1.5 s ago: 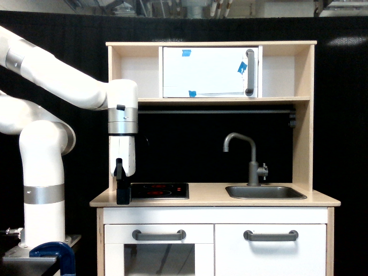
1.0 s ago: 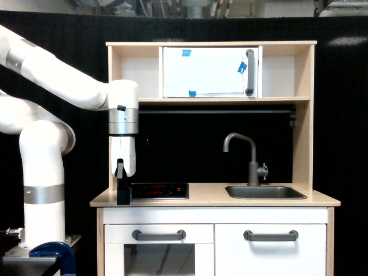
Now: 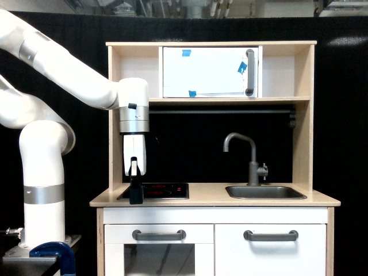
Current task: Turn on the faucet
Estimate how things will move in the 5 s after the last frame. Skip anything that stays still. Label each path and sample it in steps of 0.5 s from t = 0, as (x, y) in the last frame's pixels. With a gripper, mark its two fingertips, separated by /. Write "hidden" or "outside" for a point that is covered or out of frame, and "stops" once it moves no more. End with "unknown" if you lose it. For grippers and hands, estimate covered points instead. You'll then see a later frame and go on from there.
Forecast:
gripper: (138, 194)/(136, 200) (143, 188)/(155, 193) (150, 179)/(174, 184) (158, 175)/(186, 179) (163, 170)/(192, 173) (167, 164)/(195, 167) (172, 158)/(201, 159) (171, 156)/(200, 157) (172, 149)/(200, 150) (180, 139)/(207, 139) (184, 135)/(209, 136)

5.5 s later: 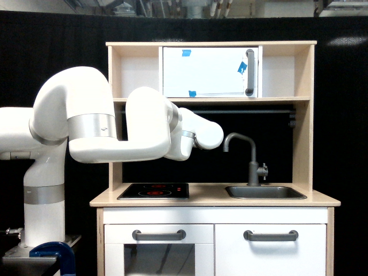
gray toy faucet: (248, 158) (248, 158) (248, 158) (249, 158) (250, 158) (251, 158) (253, 159) (256, 159) stops
gripper: (190, 140)/(214, 140) (194, 142)/(217, 143) (197, 142)/(220, 142) (198, 144)/(221, 144) (204, 145)/(228, 145) (210, 146)/(234, 146) (221, 145)/(246, 146) (233, 145)/(258, 146) (238, 146)/(263, 146) (231, 144)/(258, 145) (206, 142)/(234, 143)

